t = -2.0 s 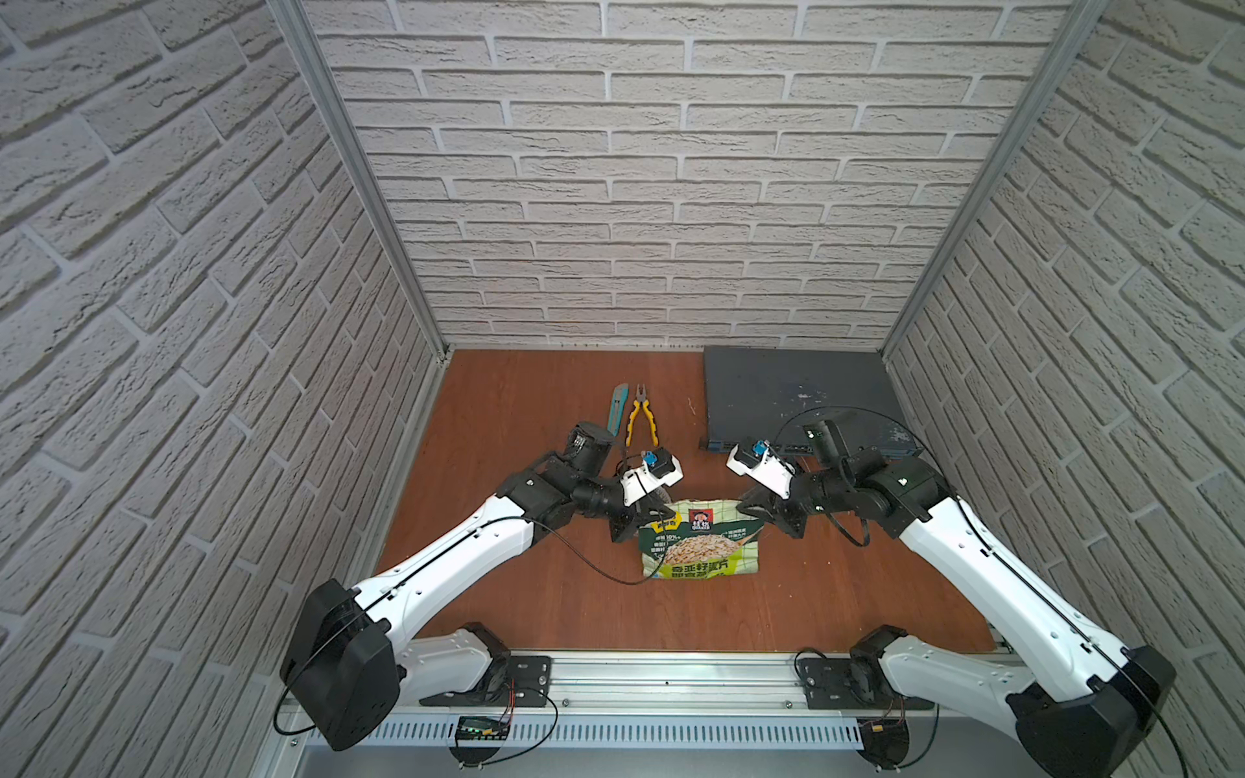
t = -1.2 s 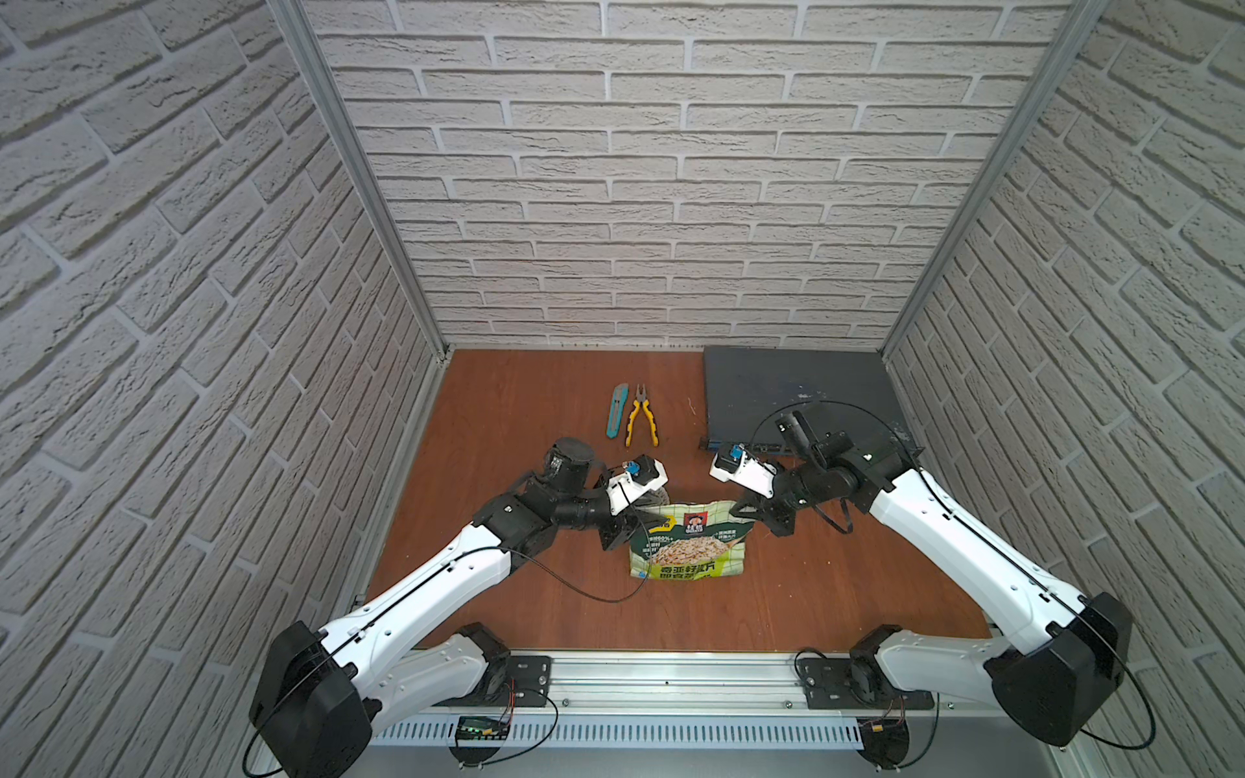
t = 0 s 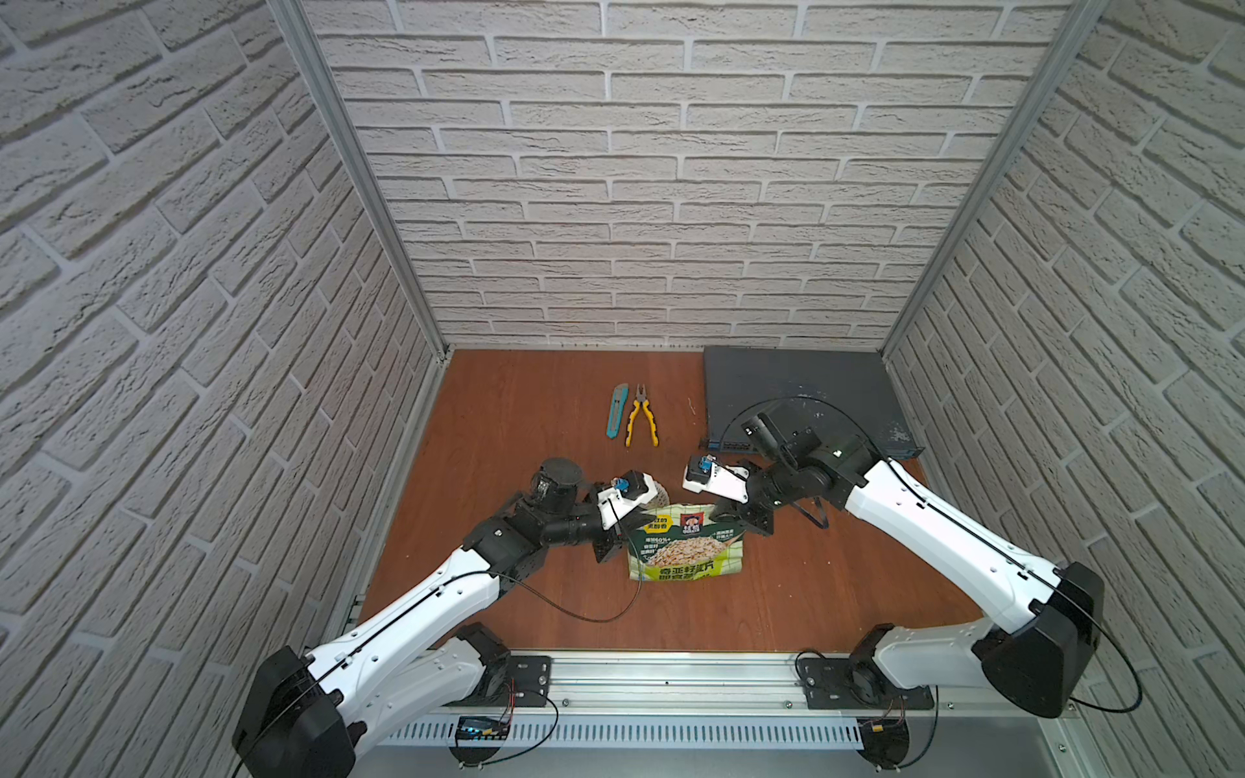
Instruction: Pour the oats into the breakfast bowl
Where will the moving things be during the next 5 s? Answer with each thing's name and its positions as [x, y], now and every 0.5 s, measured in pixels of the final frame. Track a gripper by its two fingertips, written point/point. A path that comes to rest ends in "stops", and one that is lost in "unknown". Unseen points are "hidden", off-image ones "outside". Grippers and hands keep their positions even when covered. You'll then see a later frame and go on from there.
robot's right gripper: [713, 518]/[713, 513] [700, 516]/[700, 512] [688, 516]/[688, 508] [676, 510]/[676, 509] [673, 517]/[674, 508] [665, 514]/[665, 512] [653, 513]/[653, 512] [642, 515]/[642, 512] [661, 513]/[661, 512] [674, 511]/[674, 508] [697, 506]/[697, 505]

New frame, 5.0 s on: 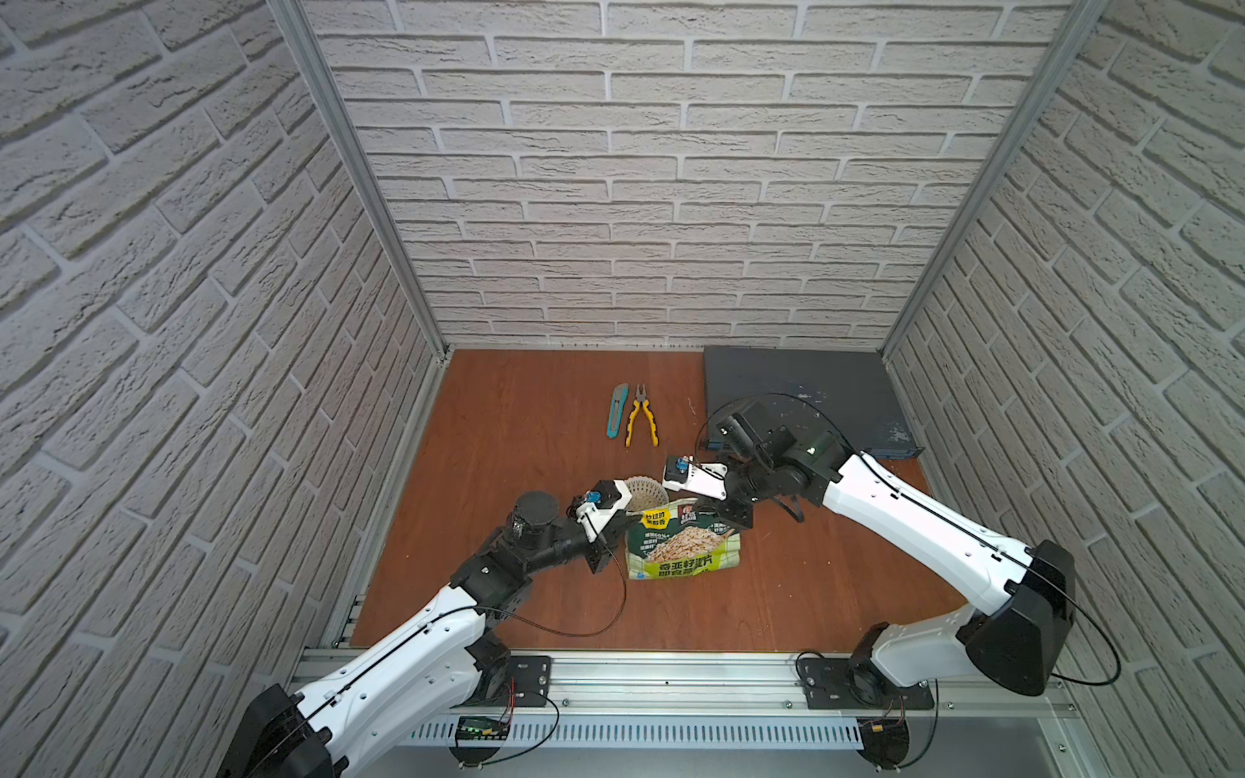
green oats bag: [685, 539] [685, 537] [685, 537] [685, 537] [683, 537] [683, 537] [684, 536] [685, 535] [683, 535] [751, 504] [757, 498]
robot's left gripper: [640, 514]/[641, 515] [641, 513]/[641, 514] [641, 513]/[641, 514] [640, 513]/[641, 514] [637, 502]/[645, 517] [644, 508]/[644, 509] [644, 508]/[644, 509] [643, 508]/[644, 509] [639, 504]/[644, 512] [623, 481]/[644, 514] [593, 463]/[630, 496]
robot's right gripper: [698, 507]/[698, 505] [711, 504]/[712, 501] [728, 504]/[730, 495] [740, 502]/[740, 500] [722, 512]/[725, 494] [711, 510]/[712, 502] [686, 502]/[687, 500] [683, 506]/[684, 501] [668, 505]/[668, 503] [731, 475]/[731, 474] [729, 470]/[737, 450]

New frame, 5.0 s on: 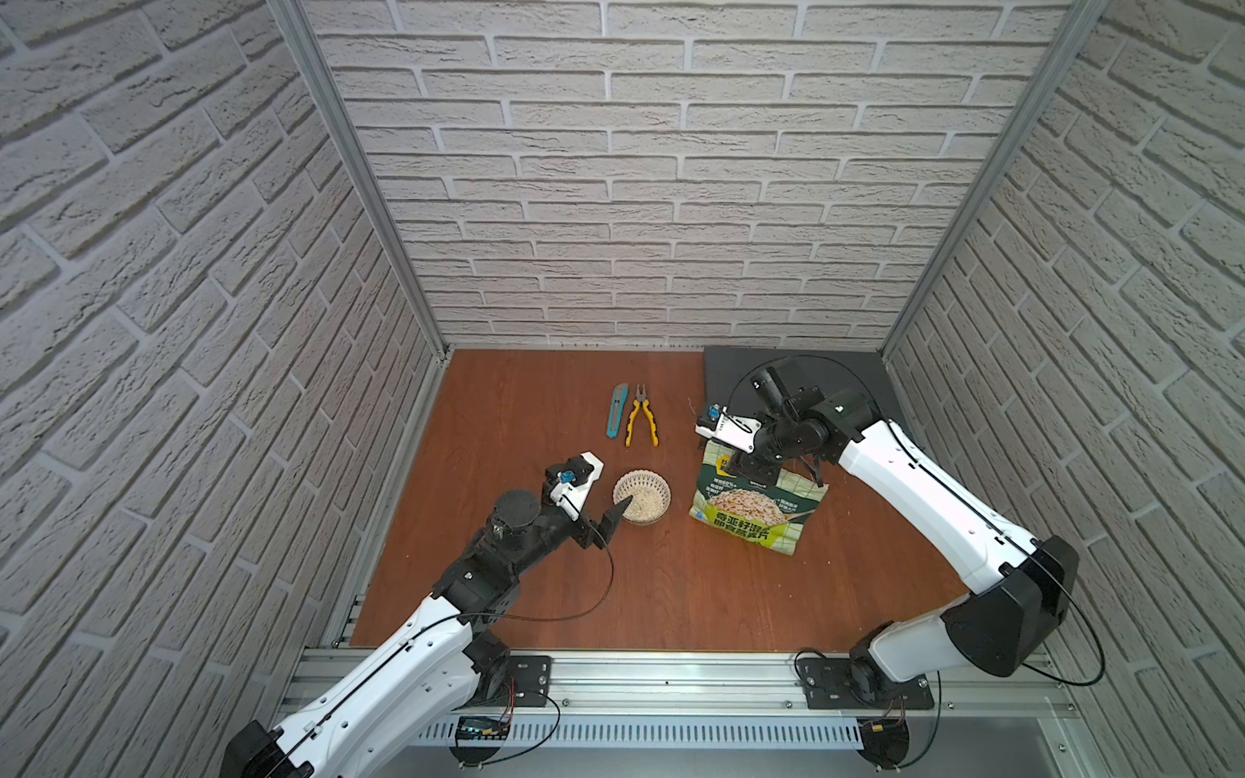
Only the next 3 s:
robot's left gripper: [593, 463]/[630, 496] [490, 447]/[543, 443] [445, 483]/[496, 462] [436, 494]/[484, 472] [459, 471]/[504, 459] [478, 458]/[522, 451] [481, 449]/[524, 443]
robot's right gripper: [729, 470]/[737, 450] [811, 427]/[860, 407] [841, 476]/[893, 489] [813, 468]/[859, 478] [804, 449]/[848, 455] stops

